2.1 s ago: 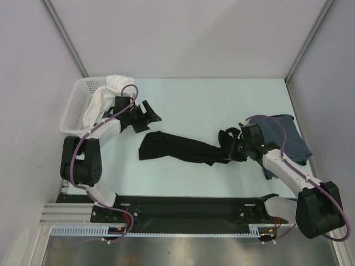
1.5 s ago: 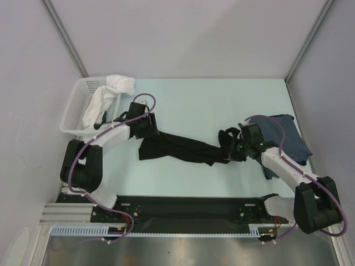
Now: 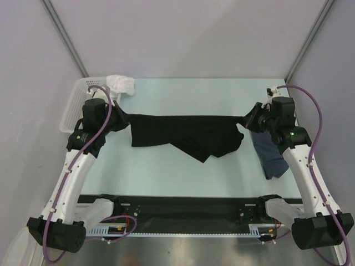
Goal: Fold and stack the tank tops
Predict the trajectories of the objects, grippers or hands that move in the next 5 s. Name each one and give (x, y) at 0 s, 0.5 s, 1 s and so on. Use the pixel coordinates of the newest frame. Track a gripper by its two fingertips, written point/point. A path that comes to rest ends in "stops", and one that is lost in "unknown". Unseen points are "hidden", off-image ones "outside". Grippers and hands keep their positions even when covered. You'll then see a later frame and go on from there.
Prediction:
black tank top: (189, 134) (190, 142) (191, 150) (190, 153) (192, 151) (192, 151) (193, 150) (191, 140) (184, 130) (179, 140) (186, 163)
robot's left gripper: (130, 117)/(130, 117) (137, 123)/(137, 123) (143, 151)/(143, 151) (143, 143)/(155, 135) (148, 147)/(158, 144) (152, 158)/(158, 157) (153, 151)/(153, 151) (140, 128)/(140, 128) (124, 114)/(124, 114) (93, 121)/(93, 121) (118, 118)/(118, 118)
robot's right gripper: (240, 121)/(240, 121) (237, 126)/(237, 126) (232, 164)/(232, 164) (230, 151)/(230, 151) (232, 141)/(232, 141) (232, 140)/(232, 140) (233, 138)/(233, 138) (235, 124)/(235, 124) (236, 110)/(236, 110) (253, 118)/(253, 118) (241, 110)/(241, 110)

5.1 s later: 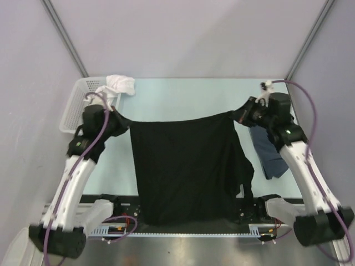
black tank top: (187, 169) (184, 154) (185, 135) (185, 135) (185, 135) (185, 135) (185, 135) (185, 135) (186, 135) stops
robot's left gripper: (130, 121)/(130, 121) (137, 117)/(137, 117) (132, 97)/(144, 87) (143, 136)/(157, 129) (139, 168)/(152, 163) (143, 171)/(153, 166) (144, 177)/(153, 171) (147, 178)/(152, 174) (144, 173)/(144, 173) (140, 171)/(140, 171) (139, 162)/(139, 162)
robot's right gripper: (229, 114)/(229, 114) (207, 103)/(207, 103) (208, 81)/(217, 87) (223, 123)/(226, 125) (232, 153)/(238, 156) (227, 155)/(233, 159) (226, 157)/(230, 159) (228, 159)/(228, 159) (227, 163)/(227, 163) (228, 169)/(228, 169) (226, 151)/(226, 151)

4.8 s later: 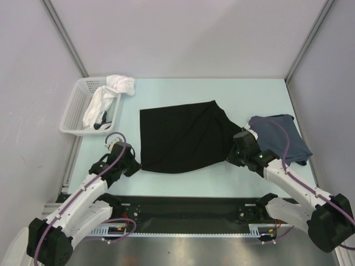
black tank top: (187, 138) (188, 134) (189, 132) stops
robot's left gripper: (140, 167)/(140, 167) (138, 158)/(138, 158) (139, 150)/(139, 150) (139, 142)/(139, 142) (140, 139)/(140, 139) (130, 140)/(144, 131) (128, 115)/(144, 108) (135, 111)/(149, 106) (138, 113)/(151, 109) (140, 110)/(146, 108) (142, 109)/(142, 109)
robot's right gripper: (227, 158)/(227, 158) (227, 145)/(227, 145) (225, 135)/(225, 135) (223, 133)/(223, 133) (224, 133)/(224, 133) (223, 131)/(228, 133) (219, 103)/(223, 105) (211, 102)/(218, 104) (212, 99)/(216, 101) stops

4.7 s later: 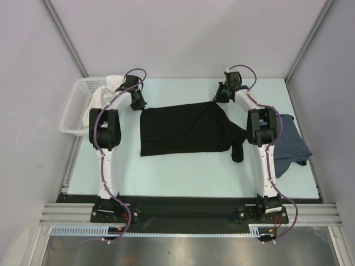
black tank top: (190, 130) (190, 130) (190, 129) (192, 133) (193, 135) stops
robot's left gripper: (143, 109)/(143, 109) (141, 109)/(141, 109) (140, 105)/(140, 105) (138, 114)/(138, 114) (139, 125)/(139, 125) (138, 130)/(138, 130) (133, 137)/(139, 134) (125, 131)/(139, 124) (135, 120)/(148, 115) (139, 123)/(150, 119) (142, 122)/(142, 122)
robot's right gripper: (213, 101)/(213, 101) (215, 102)/(215, 102) (218, 100)/(218, 100) (221, 105)/(221, 105) (224, 120)/(224, 120) (225, 123)/(225, 123) (225, 127)/(229, 129) (227, 125)/(238, 131) (216, 145)/(228, 154) (229, 148)/(233, 154) (238, 148)/(238, 148)

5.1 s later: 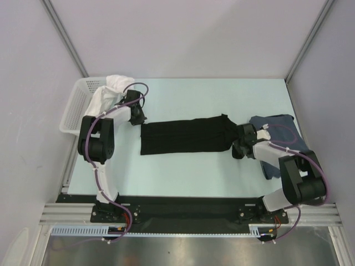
black tank top: (194, 136) (185, 134) (180, 129) (181, 130) (183, 134) (184, 139) (184, 139) (184, 139) (184, 139) (186, 141) (186, 142)
robot's left gripper: (141, 123)/(141, 123) (136, 140)/(136, 140) (140, 154)/(140, 154) (144, 157)/(144, 157) (153, 170)/(153, 170) (167, 182)/(167, 182) (162, 183)/(163, 182) (152, 182)/(162, 178) (156, 182)/(166, 179) (159, 185)/(168, 183) (167, 188)/(168, 188)
robot's right gripper: (237, 146)/(237, 146) (230, 116)/(230, 116) (211, 92)/(217, 99) (214, 119)/(223, 126) (212, 100)/(214, 101) (207, 92)/(217, 99) (208, 134)/(215, 138) (203, 178)/(213, 180) (198, 185)/(202, 186) (208, 188)/(208, 188) (208, 189)/(208, 189)

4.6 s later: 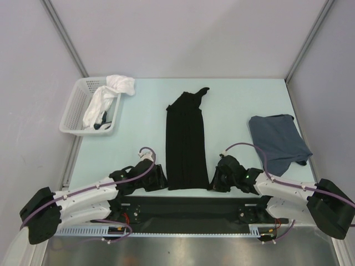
black tank top: (186, 142) (186, 142) (186, 143) (186, 142) (186, 135) (186, 129) (186, 126) (186, 124) (186, 124) (186, 124) (190, 133)
robot's left gripper: (160, 186)/(169, 185) (167, 188)/(167, 188) (162, 189)/(162, 189) (167, 185)/(167, 185) (169, 163)/(169, 163) (168, 141)/(168, 141) (165, 125)/(165, 125) (167, 121)/(167, 121) (155, 124)/(170, 120) (162, 152)/(175, 150) (170, 151)/(172, 151)
robot's right gripper: (208, 189)/(208, 189) (208, 189)/(208, 189) (211, 190)/(211, 190) (206, 182)/(206, 182) (204, 160)/(204, 160) (203, 134)/(203, 134) (200, 119)/(200, 119) (202, 118)/(202, 118) (200, 118)/(212, 121) (205, 145)/(214, 148) (203, 149)/(204, 149)

